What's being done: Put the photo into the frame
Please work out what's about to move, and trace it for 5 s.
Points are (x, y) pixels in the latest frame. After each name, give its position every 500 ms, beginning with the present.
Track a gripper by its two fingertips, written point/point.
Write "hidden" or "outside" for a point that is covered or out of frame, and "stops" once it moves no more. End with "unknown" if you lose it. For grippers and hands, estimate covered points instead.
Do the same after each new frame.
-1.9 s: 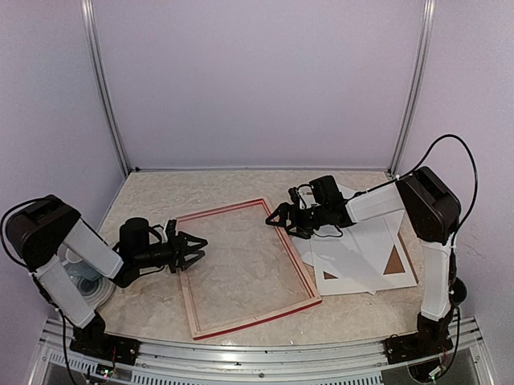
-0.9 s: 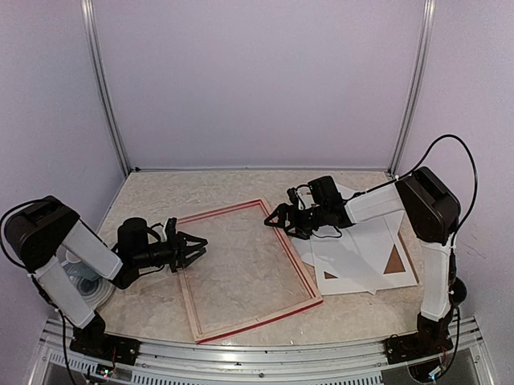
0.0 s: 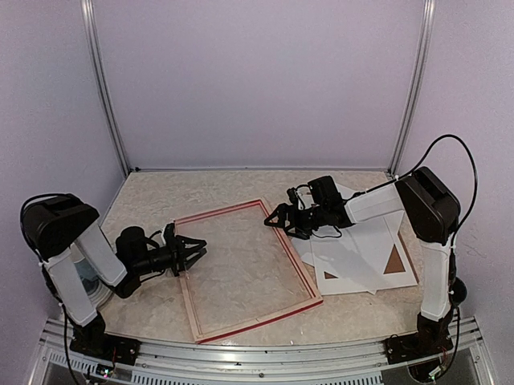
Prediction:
robot's left gripper: (205, 250)/(205, 243) (205, 247)/(204, 242) (203, 246)/(203, 241) (203, 250)/(203, 248) (203, 247)/(203, 246) (203, 249)/(203, 248) (204, 253)/(204, 252) (205, 256)/(204, 250) (204, 249)/(204, 238) (202, 254)/(204, 240) (199, 252)/(207, 230)

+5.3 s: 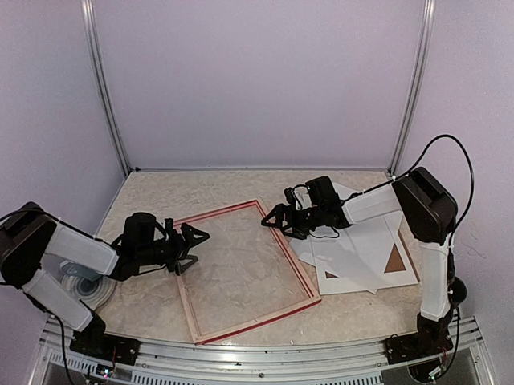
robot's left gripper: (197, 258)/(208, 236) (197, 255)/(213, 233) (195, 258)/(214, 235) (192, 262)/(212, 239) (194, 260)/(207, 238) (198, 251)/(204, 237) (200, 244)/(203, 233) (198, 245)/(200, 234) (197, 242)/(198, 230) (196, 246)/(197, 233) (191, 252)/(192, 230)
robot's right gripper: (262, 224)/(280, 233) (262, 224)/(280, 233) (262, 225)/(279, 234) (262, 227)/(279, 234) (267, 232)/(288, 236) (269, 238)/(293, 238) (262, 270)/(281, 239) (248, 306)/(252, 268) (243, 321)/(241, 286) (244, 301)/(245, 281) (245, 284)/(246, 282)

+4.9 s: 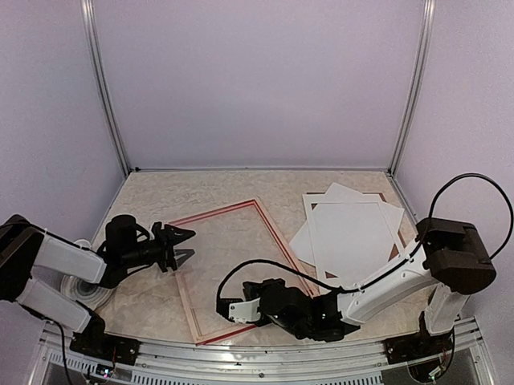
clear plastic sheet: (237, 267) (235, 261) (231, 244) (227, 227) (223, 211) (229, 239) (232, 251) (234, 259) (235, 262) stops
robot's left gripper: (193, 250)/(194, 233) (182, 259)/(185, 230) (169, 258)/(173, 231) (166, 259)/(172, 234) (154, 241)/(157, 216) (151, 239)/(154, 214) (152, 238)/(155, 213) (154, 238)/(156, 213) stops
robot's right gripper: (245, 290)/(245, 284) (244, 275)/(244, 275) (241, 258)/(241, 257) (233, 229)/(233, 229) (229, 212)/(229, 212) (235, 242)/(235, 242) (241, 263)/(241, 263) (243, 276)/(243, 275) (243, 281)/(243, 281) stops

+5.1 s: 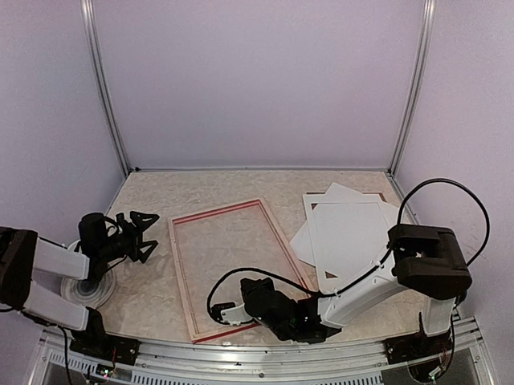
robot's right gripper: (243, 282)/(243, 282) (243, 286)/(243, 286) (244, 287)/(244, 287) (244, 291)/(244, 290) (246, 290)/(246, 290) (245, 289)/(244, 287) (244, 292)/(242, 281) (247, 307)/(241, 285) (246, 314)/(238, 290) (247, 318)/(238, 293) (250, 319)/(240, 293)

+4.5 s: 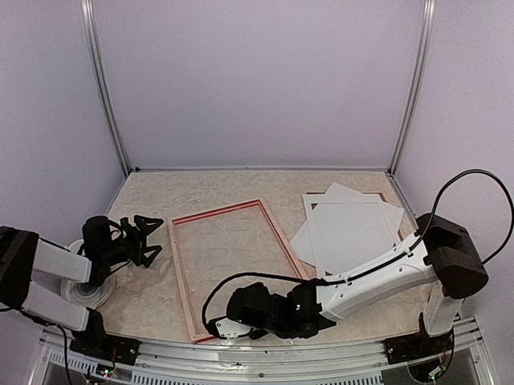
red-edged wooden picture frame: (237, 268) (237, 268) (237, 268) (237, 268) (237, 268) (237, 268) (237, 268) (238, 267) (235, 263) (226, 259) (222, 257)
clear plastic sheet: (237, 267) (237, 267) (237, 267) (237, 267) (237, 267) (237, 267) (237, 267) (238, 266) (235, 262) (226, 258) (222, 257)
robot's left gripper: (160, 246)/(162, 221) (160, 246)/(161, 220) (160, 246)/(161, 220) (160, 245)/(161, 220) (159, 249)/(162, 224) (161, 246)/(169, 223) (170, 245)/(183, 223) (172, 242)/(185, 221) (176, 234)/(190, 213) (174, 224)/(188, 203) (170, 223)/(184, 202)
robot's right gripper: (247, 319)/(238, 293) (250, 319)/(240, 293) (250, 317)/(241, 292) (250, 323)/(240, 297) (251, 296)/(247, 259) (263, 218)/(288, 197) (267, 223)/(292, 216) (271, 244)/(295, 240) (267, 251)/(290, 249) (259, 253)/(283, 250) (255, 251)/(279, 247)

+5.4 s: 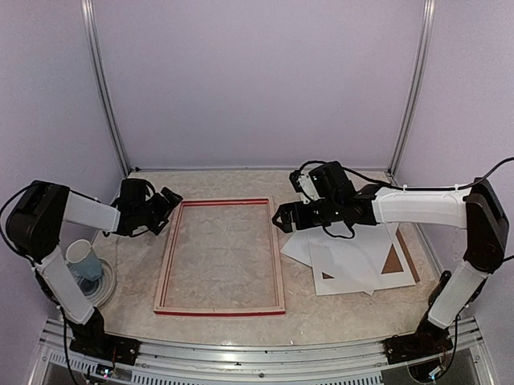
robot's left gripper: (167, 219)/(181, 198) (189, 205)/(208, 188) (259, 238)/(283, 228) (261, 240)/(281, 224) (307, 264)/(331, 245) (303, 280)/(328, 262) (308, 280)/(333, 261) (310, 280)/(333, 261) (310, 280)/(333, 261) (310, 279)/(333, 260) (313, 277)/(334, 259)
robot's right gripper: (275, 220)/(302, 216) (332, 225)/(360, 231) (344, 242)/(371, 252) (346, 238)/(372, 249) (346, 239)/(372, 249) (353, 243)/(380, 252) (379, 234)/(405, 248) (387, 238)/(413, 251) (382, 245)/(407, 257) stops

